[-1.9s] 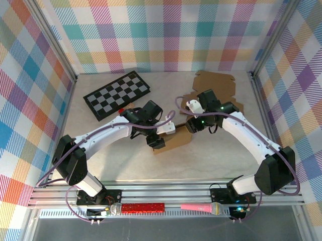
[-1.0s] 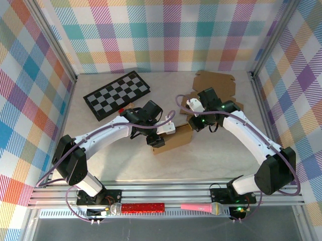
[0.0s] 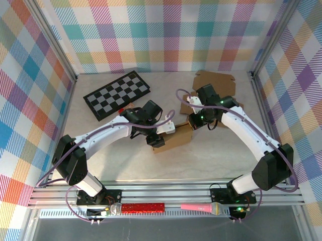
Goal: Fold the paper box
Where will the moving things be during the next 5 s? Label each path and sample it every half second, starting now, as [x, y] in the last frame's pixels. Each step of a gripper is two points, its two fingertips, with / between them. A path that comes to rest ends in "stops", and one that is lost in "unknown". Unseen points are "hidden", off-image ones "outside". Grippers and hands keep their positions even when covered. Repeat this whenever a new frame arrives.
robot's left gripper: [160, 133]/[163, 143] [161, 133]/[163, 142] [161, 133]/[163, 141] [161, 131]/[163, 140] [157, 124]/[163, 135] [145, 126]/[152, 131] [142, 132]/[147, 135] [144, 134]/[145, 135] [146, 134]/[146, 134] stops

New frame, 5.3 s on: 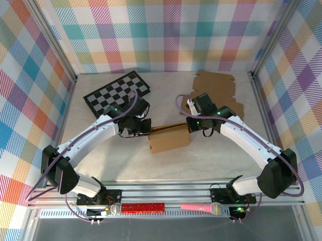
folded brown cardboard box: [169, 138] [170, 139] [172, 140] stops
robot's left gripper: [148, 133]/[148, 133] [149, 137]/[149, 137] [152, 141]/[152, 141] [152, 142]/[152, 142] [153, 142]/[153, 142] [146, 142]/[154, 144] [146, 140]/[154, 137] [152, 143]/[155, 141] stops
robot's right gripper: [189, 124]/[189, 124] [190, 126]/[190, 126] [190, 134]/[197, 134] [192, 126]/[200, 135] [193, 128]/[196, 137] [193, 132]/[195, 138] [193, 132]/[195, 137] [193, 132]/[195, 137] [194, 131]/[199, 142] [192, 129]/[195, 144] [187, 132]/[189, 142]

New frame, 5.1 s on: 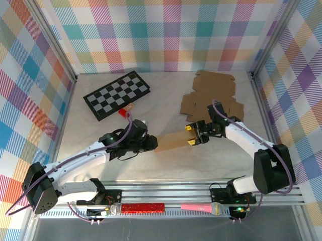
folded brown cardboard box: [174, 141] [153, 139] [148, 143] [147, 144] [144, 142] [141, 139] [133, 139] [119, 141] [113, 138] stops
brown die-cut cardboard box blank: [213, 100] [213, 100] [213, 100] [213, 100] [213, 100] [213, 100] [213, 100] [213, 100] [213, 100] [210, 106] [206, 117]
robot's left gripper: [151, 144]/[156, 143] [126, 126]/[135, 121] [122, 135]/[131, 131] [128, 137]/[135, 133] [126, 138]/[131, 135] [126, 141]/[130, 139] [124, 145]/[128, 143] [112, 135]/[117, 132] [113, 135]/[119, 132] [148, 126]/[152, 122] [165, 124]/[168, 119]
robot's right gripper: [186, 132]/[188, 141] [165, 129]/[168, 136] [160, 136]/[170, 146] [161, 140]/[169, 147] [157, 139]/[161, 144] [154, 137]/[159, 142] [145, 134]/[148, 139] [128, 137]/[131, 142] [137, 131]/[145, 139] [201, 106]/[205, 114] [201, 118]/[205, 126]

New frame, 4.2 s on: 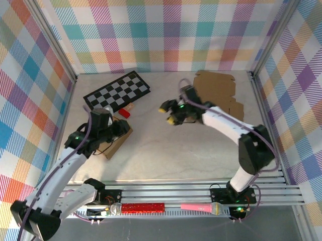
brown die-cut cardboard box blank: [213, 100] [208, 111] [204, 122] [202, 126] [202, 126] [201, 122] [198, 111] [197, 110] [195, 108] [194, 106] [193, 104]
robot's left gripper: [124, 130]/[128, 126] [158, 126]/[162, 123] [165, 126]/[169, 121] [164, 140]/[167, 133] [169, 135]/[171, 130] [169, 130]/[169, 130] [169, 122]/[169, 122] [170, 120]/[170, 120] [171, 120]/[171, 120] [171, 125]/[171, 119] [155, 116]/[160, 109]
robot's right gripper: [161, 111]/[167, 119] [207, 112]/[211, 120] [193, 132]/[198, 140] [188, 140]/[194, 148] [188, 140]/[194, 148] [191, 137]/[197, 146] [193, 130]/[196, 145] [193, 127]/[194, 136] [194, 128]/[195, 130] [199, 120]/[199, 120] [201, 93]/[201, 93]

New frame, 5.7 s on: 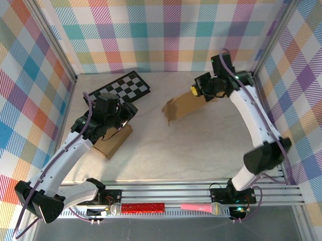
brown die-cut cardboard box blank: [191, 102] [194, 92] [195, 92] [192, 105] [190, 119] [190, 126] stops
robot's left gripper: [130, 116]/[135, 110] [131, 119]/[137, 113] [156, 112]/[160, 107] [171, 135]/[173, 130] [146, 132]/[150, 126] [151, 129]/[153, 124] [159, 126]/[159, 121] [166, 123]/[166, 119] [168, 123]/[169, 118] [161, 128]/[166, 122] [147, 136]/[154, 130]
robot's right gripper: [193, 90]/[193, 90] [191, 82]/[191, 83] [199, 74]/[199, 74] [186, 81]/[186, 81] [183, 100]/[183, 100] [189, 99]/[189, 99] [195, 99]/[195, 99] [197, 98]/[197, 98] [197, 96]/[197, 96] [196, 96]/[196, 96] [186, 100]/[186, 100]

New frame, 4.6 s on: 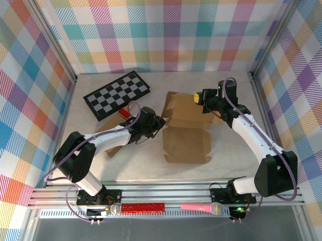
brown die-cut cardboard box blank: [189, 126] [189, 124] [190, 127] [191, 128] [195, 129] [194, 129] [191, 126] [191, 127] [191, 128] [190, 129] [189, 131]
robot's left gripper: [159, 129]/[164, 123] [144, 135]/[151, 130] [140, 132]/[145, 130] [149, 133]/[156, 133] [156, 132]/[163, 133] [158, 132]/[165, 134] [160, 133]/[168, 135] [165, 132]/[170, 134] [162, 131]/[168, 133] stops
robot's right gripper: [195, 96]/[195, 96] [184, 101]/[184, 101] [178, 109]/[178, 109] [177, 111]/[177, 111] [178, 111]/[178, 111] [178, 111]/[178, 111] [178, 109]/[178, 109] [178, 110]/[178, 110] [179, 113]/[179, 113] [179, 113]/[179, 113] [179, 115]/[179, 115]

